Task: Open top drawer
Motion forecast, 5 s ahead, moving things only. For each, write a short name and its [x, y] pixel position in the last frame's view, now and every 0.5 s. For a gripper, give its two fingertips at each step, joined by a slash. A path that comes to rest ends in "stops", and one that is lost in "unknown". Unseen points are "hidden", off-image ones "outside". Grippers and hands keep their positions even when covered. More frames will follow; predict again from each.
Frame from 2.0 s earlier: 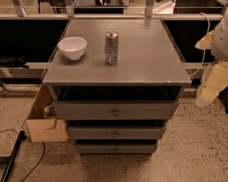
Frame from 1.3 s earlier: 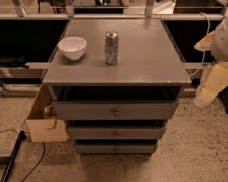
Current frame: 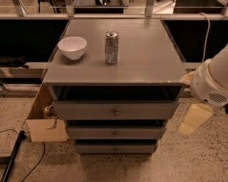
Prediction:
robot gripper with yellow fingers: [181, 80]/[182, 135] [174, 84]/[177, 138] [170, 90]/[174, 143] [161, 92]/[165, 142] [151, 90]/[152, 138] [150, 90]/[151, 138] [149, 91]/[149, 139] [145, 94]/[145, 140] [143, 98]/[143, 139] [142, 99]/[142, 138] [140, 100]/[139, 138]

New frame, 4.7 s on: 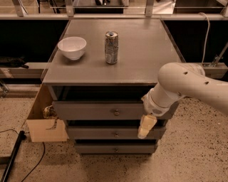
robot gripper with yellow fingers: [141, 99]/[141, 137] [140, 100]/[139, 138] [136, 99]/[135, 135] [134, 98]/[132, 132] [133, 100]/[131, 135] [133, 101]/[131, 132] [133, 106]/[131, 124] [133, 109]/[132, 117] [133, 107]/[132, 123] [133, 110]/[132, 121] [133, 112]/[132, 119]

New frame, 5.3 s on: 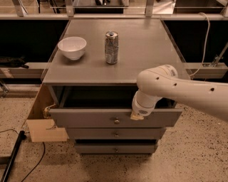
gray top drawer: [116, 92] [116, 94] [116, 95] [116, 95] [116, 98] [116, 102] [116, 104] stops
robot gripper with yellow fingers: [133, 114]/[133, 118] [134, 110]/[133, 126] [134, 106]/[134, 134] [135, 110]/[134, 131] [137, 119]/[136, 130] [139, 125]/[138, 133] [140, 128]/[139, 136] [140, 128]/[139, 136] [141, 124]/[141, 141] [142, 117]/[141, 148] [141, 124]/[141, 142]

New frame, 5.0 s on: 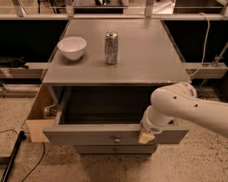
gray top drawer: [116, 104] [116, 107] [116, 111] [116, 113] [116, 112] [116, 111] [116, 112] [116, 118] stops
robot gripper with yellow fingers: [141, 124]/[141, 142] [143, 130]/[143, 145] [145, 136]/[145, 149] [146, 140]/[145, 151] [146, 137]/[145, 151] [146, 134]/[144, 151] [147, 139]/[146, 149] [148, 146]/[147, 159] [148, 146]/[147, 159] [149, 141]/[148, 164] [152, 127]/[150, 176]

